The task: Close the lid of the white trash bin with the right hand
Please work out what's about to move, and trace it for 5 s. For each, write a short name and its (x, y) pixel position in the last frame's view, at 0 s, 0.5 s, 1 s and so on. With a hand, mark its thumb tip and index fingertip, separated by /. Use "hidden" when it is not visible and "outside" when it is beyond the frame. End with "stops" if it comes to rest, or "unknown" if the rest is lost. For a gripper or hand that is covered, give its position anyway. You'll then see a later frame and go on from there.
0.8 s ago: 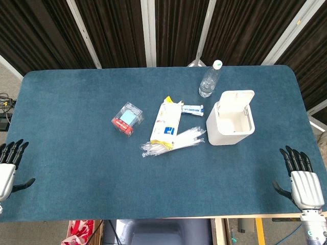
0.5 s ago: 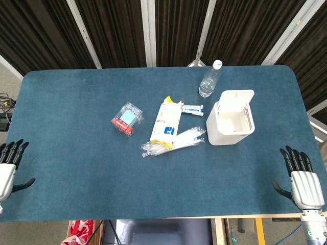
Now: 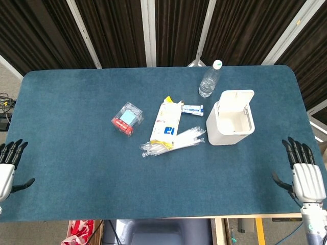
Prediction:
white trash bin lid: (236, 101) (236, 101) (236, 101) (236, 101) (233, 106) (233, 111) (234, 115) stops
right robot hand: (273, 173)/(283, 140) (279, 134)/(287, 105) (261, 114)/(265, 90) (245, 100)/(245, 80) (243, 108)/(236, 101) (241, 118)/(233, 113) (240, 126)/(232, 120) (239, 131)/(231, 124) (238, 133)/(229, 125) (238, 134)/(230, 125) (244, 141)/(244, 118)

